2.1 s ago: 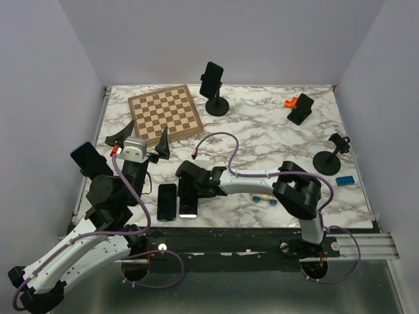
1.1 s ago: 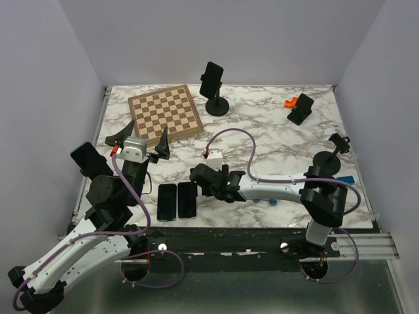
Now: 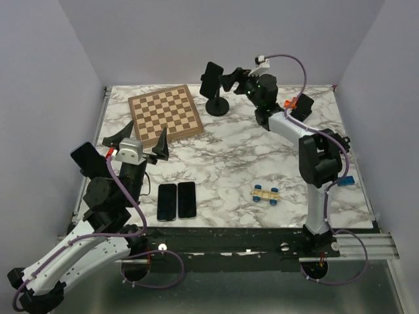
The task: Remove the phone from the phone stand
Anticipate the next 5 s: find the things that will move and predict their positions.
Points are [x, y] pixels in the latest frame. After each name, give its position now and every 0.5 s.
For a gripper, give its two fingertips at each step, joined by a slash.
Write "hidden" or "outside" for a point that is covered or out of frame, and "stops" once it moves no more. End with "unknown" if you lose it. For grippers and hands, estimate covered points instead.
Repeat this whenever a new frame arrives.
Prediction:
black phone: [211, 80] [213, 82] [215, 86] [225, 123] [229, 143] [230, 137] [231, 132] stops
black round-base phone stand: [216, 97] [217, 98] [219, 101] [229, 136] [233, 151] [233, 150] [233, 148] [233, 147] [233, 147] [231, 147] [227, 147]
robot's left gripper: [135, 120]/[166, 127] [139, 120]/[169, 128] [145, 120]/[174, 128] [180, 120]/[204, 134] [209, 132]/[223, 145] [207, 131]/[218, 138] [198, 126]/[211, 132] [196, 127]/[210, 133] [195, 127]/[209, 133] [199, 127]/[212, 134] [215, 135]/[222, 139]
robot's right gripper: [220, 77]/[234, 76] [213, 74]/[220, 72] [217, 84]/[218, 84] [228, 122]/[228, 122] [231, 140]/[232, 139] [232, 135]/[247, 134] [224, 129]/[247, 135] [224, 129]/[247, 135] [228, 127]/[249, 133] [226, 129]/[246, 130] [220, 131]/[238, 129]

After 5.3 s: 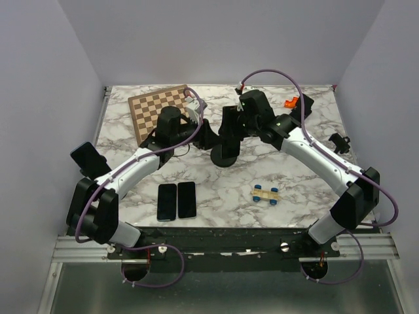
black phone: [230, 134] [229, 134] [229, 135] [230, 137] [230, 139] [225, 147] [237, 184] [223, 203] [206, 198] stops
black round-base phone stand: [225, 147] [225, 147] [224, 147] [224, 148] [224, 148] [223, 147] [222, 145] [221, 144] [215, 143] stops
robot's left gripper: [219, 137]/[224, 140] [221, 137]/[224, 139] [224, 138]/[226, 141] [223, 140]/[225, 143] [221, 140]/[223, 143] [220, 139]/[223, 142] [218, 135]/[221, 137] [205, 130]/[217, 135] [179, 114]/[195, 120] [175, 114]/[192, 120] [175, 114]/[191, 120]
robot's right gripper: [219, 132]/[237, 130] [219, 131]/[236, 129] [225, 131]/[242, 128] [224, 134]/[238, 126] [223, 138]/[235, 128] [218, 138]/[227, 131] [230, 169]/[242, 166] [211, 193]/[226, 193] [198, 187]/[215, 187] stops

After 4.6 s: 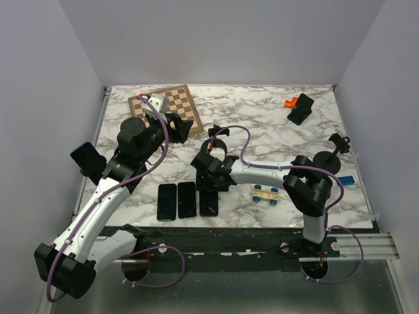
black round-base phone stand: [215, 143] [215, 143] [215, 143] [215, 143] [214, 142] [213, 141] [215, 126] [219, 104] [221, 97] stops
robot's left gripper: [175, 114]/[192, 120] [175, 114]/[191, 120] [175, 114]/[191, 120] [171, 115]/[189, 121] [168, 115]/[186, 119] [168, 115]/[186, 119] [168, 114]/[185, 119] [167, 114]/[185, 119] [166, 114]/[184, 119] [147, 114]/[167, 117] [125, 122]/[152, 122]
robot's right gripper: [199, 189]/[216, 190] [198, 189]/[215, 190] [194, 189]/[215, 189] [203, 190]/[223, 185] [213, 141]/[228, 148] [212, 126]/[219, 137] [206, 111]/[208, 117] [212, 82]/[213, 88] [213, 80]/[220, 94] [227, 96]/[241, 106] [220, 158]/[236, 159]

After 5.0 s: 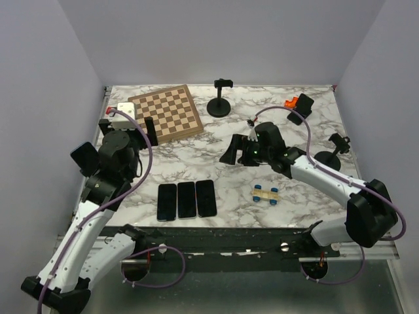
black phone with blue edge: [91, 163] hidden hidden hidden hidden [108, 154] [136, 147] [164, 140] [184, 136] [186, 135] [188, 135]
black round-base phone stand: [105, 180] [105, 180] [105, 180] [105, 180] [106, 179] [122, 172] [147, 165] [173, 158] [191, 155] [192, 155] [194, 155]
robot's left gripper: [121, 124]/[149, 123] [83, 154]/[111, 143] [69, 164]/[92, 148] [72, 161]/[94, 145] [75, 161]/[92, 148] [98, 146]/[118, 140] [143, 123]/[162, 126] [175, 120]/[192, 127] [182, 120]/[199, 126] [185, 119]/[201, 125] [185, 119]/[202, 125]
robot's right gripper: [221, 159]/[237, 160] [226, 148]/[242, 147] [232, 149]/[249, 146] [232, 151]/[250, 148] [231, 152]/[248, 150] [230, 152]/[247, 151] [229, 152]/[246, 152] [221, 152]/[234, 152] [210, 150]/[222, 150] [198, 150]/[209, 148] [192, 139]/[199, 137]

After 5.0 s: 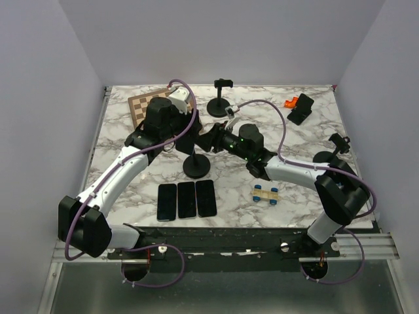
black phone with blue edge: [188, 135] [186, 135] [193, 136] [197, 138] [199, 138] [198, 140] [207, 144] [202, 140] [196, 140] [207, 151] [223, 172]
black round-base phone stand: [194, 155] [192, 155] [196, 156] [202, 156] [205, 154] [201, 152] [199, 144] [203, 133] [217, 125] stops
robot's left gripper: [185, 119]/[202, 125] [183, 118]/[200, 124] [186, 120]/[203, 126] [192, 121]/[209, 128] [192, 122]/[208, 131] [194, 124]/[208, 133] [206, 129]/[218, 141] [199, 125]/[213, 137] [192, 124]/[208, 133] [202, 135]/[218, 144] [216, 167]/[233, 169]
robot's right gripper: [192, 139]/[199, 137] [193, 137]/[193, 137] [201, 140]/[202, 140] [207, 142]/[207, 141] [207, 138]/[208, 137] [207, 137]/[208, 136] [200, 126]/[201, 125] [211, 116]/[212, 116] [219, 114]/[224, 112] [233, 121]/[248, 120] [258, 149]/[274, 149]

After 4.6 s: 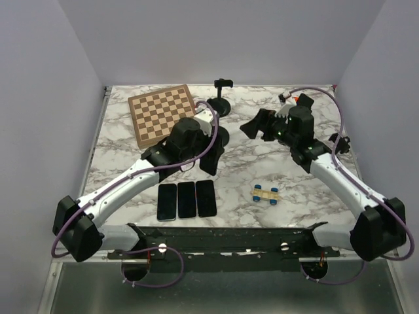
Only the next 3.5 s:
black phone with blue edge: [211, 156] [227, 177] [236, 194] [233, 195] [229, 196] stops
robot's left gripper: [207, 141]/[223, 149] [219, 175]/[237, 176] [225, 187]/[243, 184] [219, 188]/[237, 187] [218, 188]/[235, 187] [215, 186]/[236, 185] [203, 156]/[226, 157] [119, 152]/[136, 156]
robot's right gripper: [242, 127]/[258, 127] [259, 148]/[275, 149] [262, 150]/[279, 151] [264, 152]/[281, 153] [263, 154]/[280, 156] [263, 154]/[280, 156] [270, 148]/[288, 150] [314, 143]/[333, 145]

